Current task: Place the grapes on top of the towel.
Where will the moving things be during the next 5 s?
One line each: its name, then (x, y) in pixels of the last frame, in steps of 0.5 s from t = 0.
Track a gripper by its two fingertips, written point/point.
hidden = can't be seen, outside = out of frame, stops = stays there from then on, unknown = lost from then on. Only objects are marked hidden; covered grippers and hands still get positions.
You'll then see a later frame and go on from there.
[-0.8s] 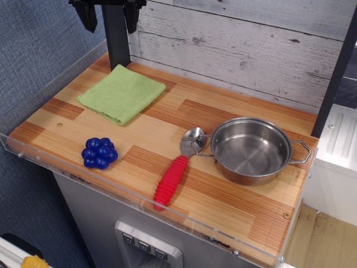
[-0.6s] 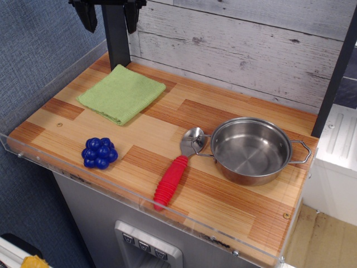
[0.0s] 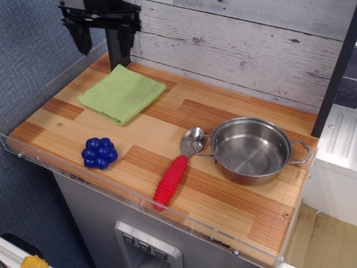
blue toy grapes: (100, 153) (100, 153) (100, 153) (99, 153) (98, 153) (95, 153) (93, 146) (94, 129) (103, 88) (114, 79) (120, 82)
black robot gripper: (85, 54)/(126, 55) (51, 83)/(96, 86) (45, 122)/(90, 125) (55, 135)/(99, 138) (65, 148)/(107, 151) (74, 157)/(113, 159) (76, 147)/(109, 149) (76, 129)/(108, 131) (86, 88)/(115, 89) (100, 80)/(126, 81) (104, 85)/(133, 84)

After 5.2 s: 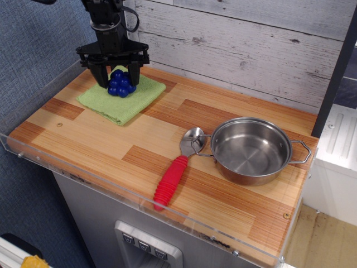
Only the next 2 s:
black robot gripper: (104, 88)/(135, 86) (98, 77)/(134, 75) (84, 65)/(124, 63) (26, 74)/(66, 69) (0, 91)/(28, 84)

